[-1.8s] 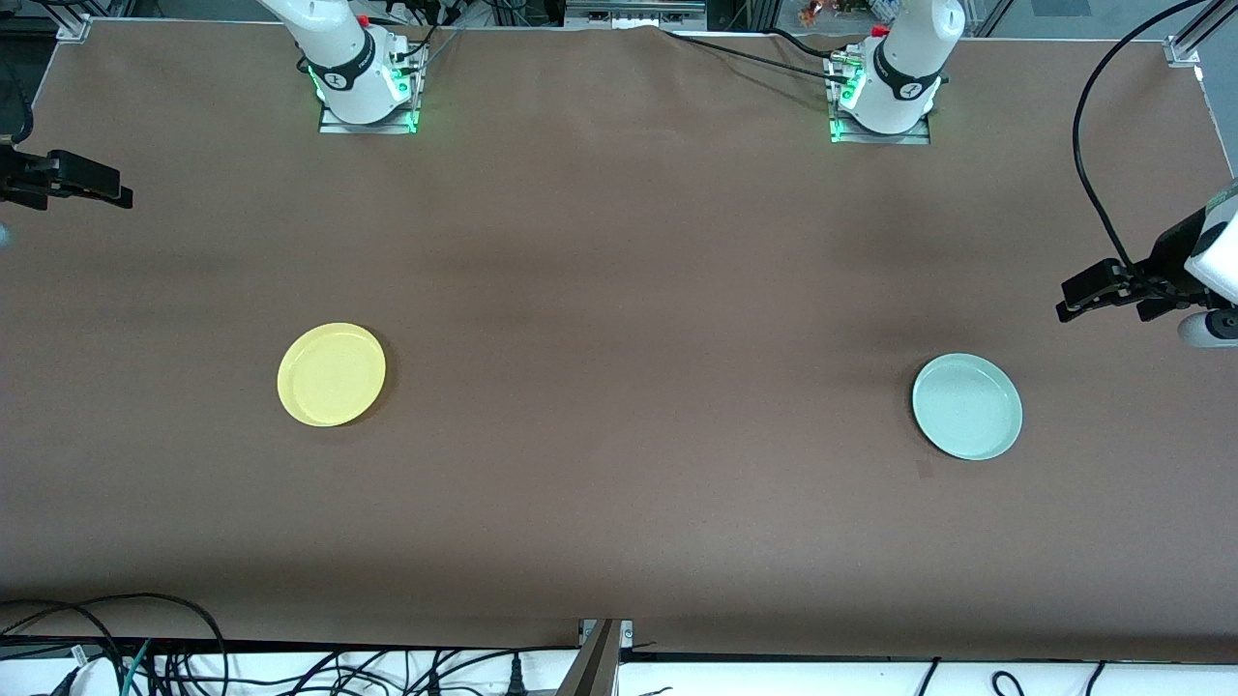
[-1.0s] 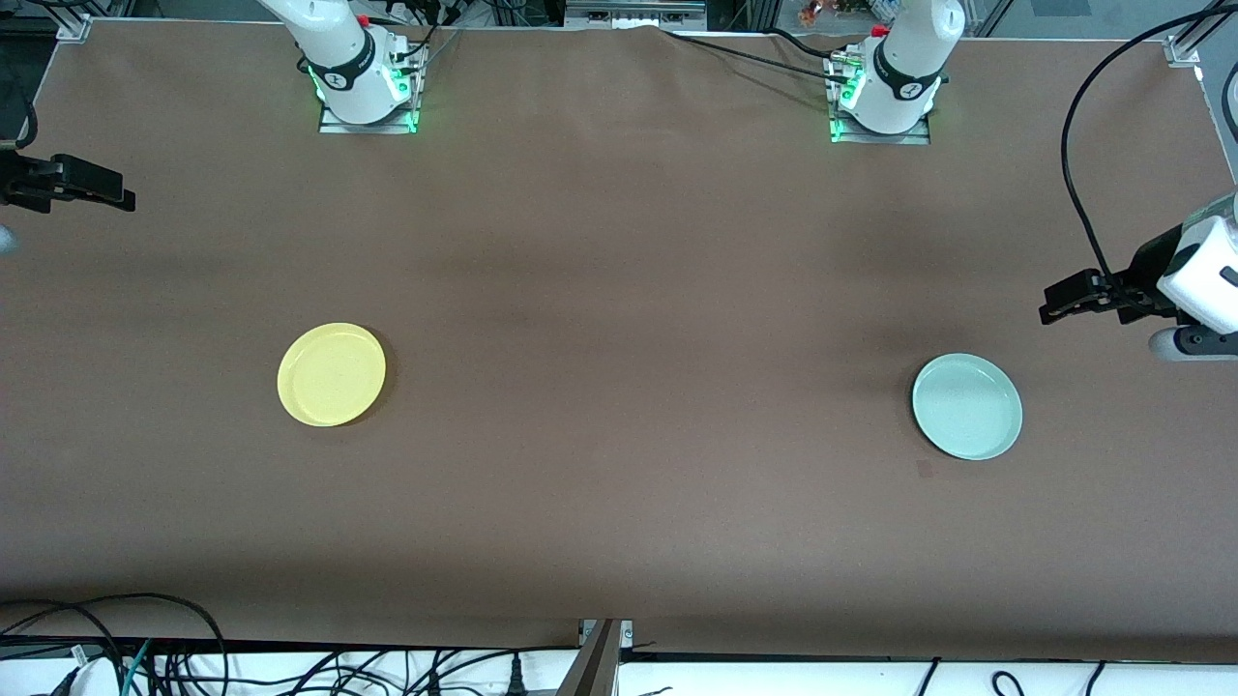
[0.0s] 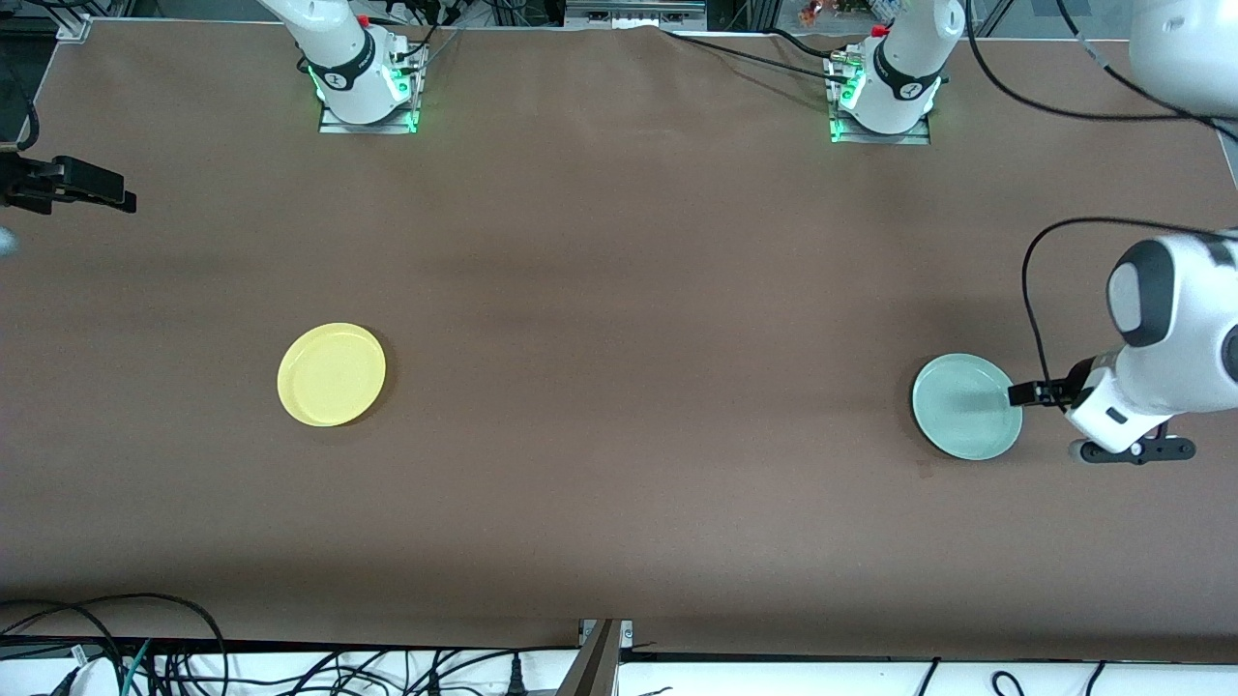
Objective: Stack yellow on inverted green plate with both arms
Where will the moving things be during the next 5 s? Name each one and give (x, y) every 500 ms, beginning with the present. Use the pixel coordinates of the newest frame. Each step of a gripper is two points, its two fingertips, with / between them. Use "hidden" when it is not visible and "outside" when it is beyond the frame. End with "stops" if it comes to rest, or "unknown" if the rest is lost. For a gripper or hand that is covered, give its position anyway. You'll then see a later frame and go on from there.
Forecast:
pale green plate: (967, 406) (967, 406) (967, 406) (955, 406) (932, 408) (864, 404) (770, 397) (714, 376) (675, 350) (644, 325) (619, 302)
robot's left gripper: (1015, 400)/(1078, 396) (992, 411)/(1045, 405) (987, 403)/(1030, 398) (999, 400)/(1005, 400) (991, 407)/(993, 407) (916, 402)/(918, 403) (829, 392)/(831, 393) (720, 352)/(721, 352) (673, 321)/(673, 320) (644, 296)/(644, 294) (605, 264)/(615, 250)
robot's right gripper: (53, 206)/(130, 204) (53, 206)/(131, 205) (69, 223)/(144, 222) (80, 238)/(153, 238) (104, 275)/(174, 274) (166, 337)/(225, 338) (207, 361)/(255, 364) (244, 376)/(286, 378) (261, 379)/(295, 379) (269, 375)/(299, 375) (284, 375)/(291, 375)

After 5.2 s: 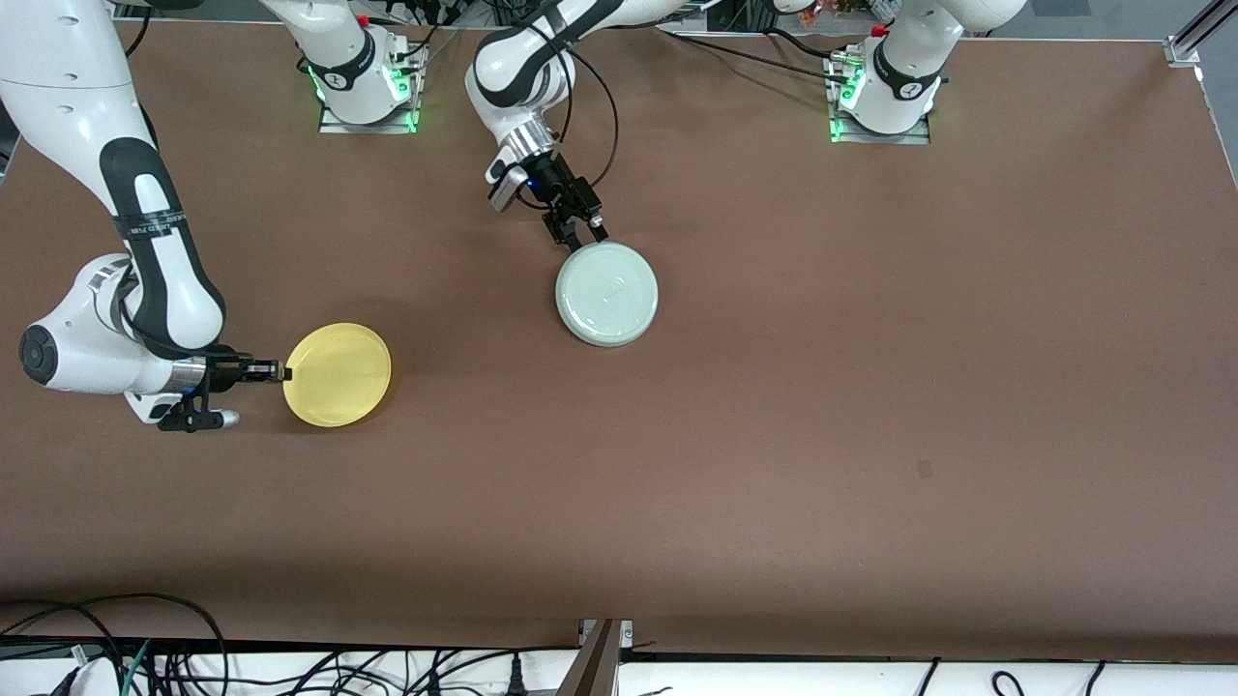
yellow plate: (337, 375) (333, 377) (355, 355) (413, 343) (480, 322) (574, 307) (602, 298) stops
robot's left gripper: (585, 258)/(606, 242) (525, 255)/(566, 247) (496, 297)/(550, 291) (490, 302)/(549, 285) (575, 312)/(630, 280) (776, 281)/(820, 238) (965, 239)/(1027, 215) (1028, 224)/(1111, 206) (1043, 254)/(1122, 241) (1064, 273)/(1140, 265) (1071, 275)/(1147, 268)
robot's right gripper: (286, 375)/(288, 375) (281, 377)/(281, 377) (297, 361)/(298, 361) (356, 352)/(356, 352) (424, 326)/(425, 326) (522, 299)/(523, 299) (551, 288)/(552, 288) stops

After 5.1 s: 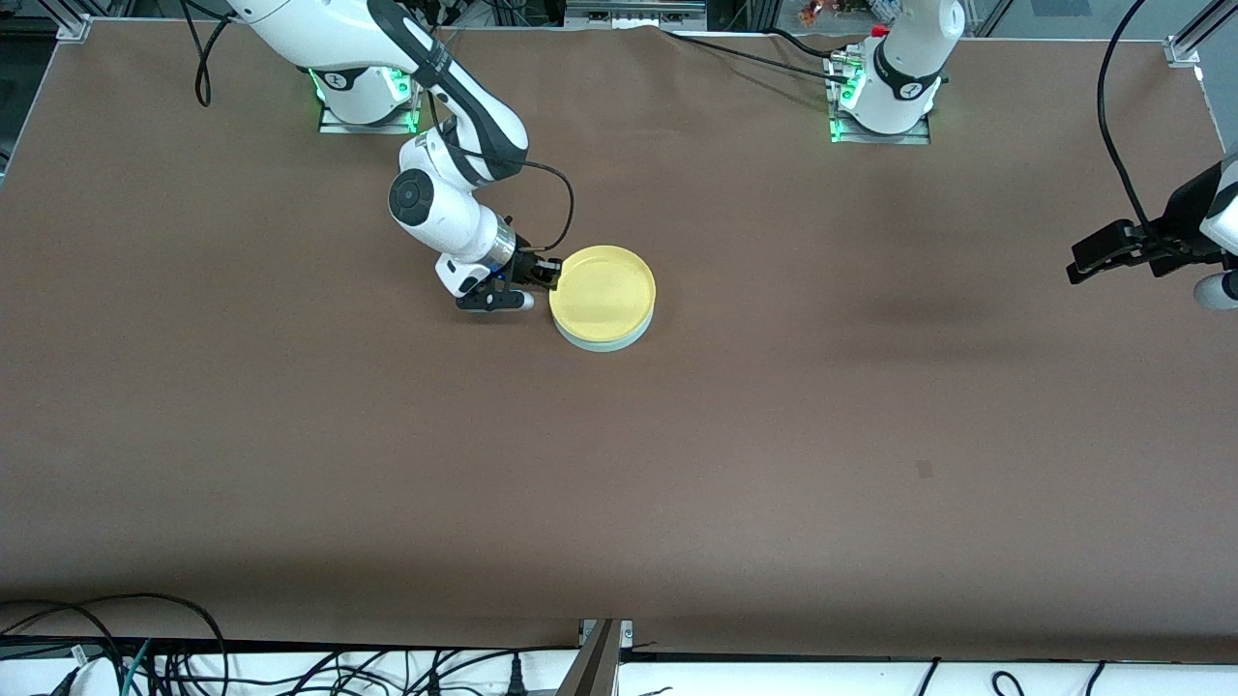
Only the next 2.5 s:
robot's right gripper: (553, 287)/(553, 287) (537, 291)/(555, 291) (418, 300)/(473, 297) (238, 312)/(304, 301) (152, 269)/(228, 260) (60, 211)/(147, 206)

